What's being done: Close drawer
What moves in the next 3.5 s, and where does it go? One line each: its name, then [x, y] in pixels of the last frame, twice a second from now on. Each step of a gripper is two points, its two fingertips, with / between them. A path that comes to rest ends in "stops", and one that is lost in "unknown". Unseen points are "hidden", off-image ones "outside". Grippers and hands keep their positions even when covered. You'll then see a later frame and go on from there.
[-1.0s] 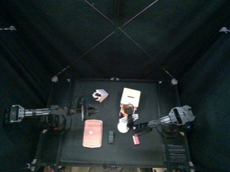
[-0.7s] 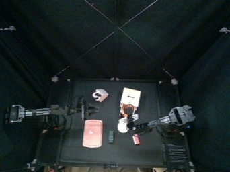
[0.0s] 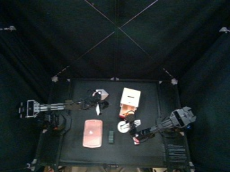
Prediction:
wooden drawer with red front: [128, 111] [128, 111] [128, 111] [128, 111] [129, 109] [129, 105] [129, 102] [130, 100]
robot's left gripper: [112, 103]/[112, 106] [123, 102]/[123, 104] [125, 100]/[126, 102] stops
robot's right gripper: [125, 119]/[126, 119] [127, 121]/[127, 121] [126, 123]/[127, 122] [124, 120]/[125, 120] [125, 115]/[126, 115] [125, 111]/[126, 111] [126, 107]/[127, 106] [126, 105]/[127, 105]

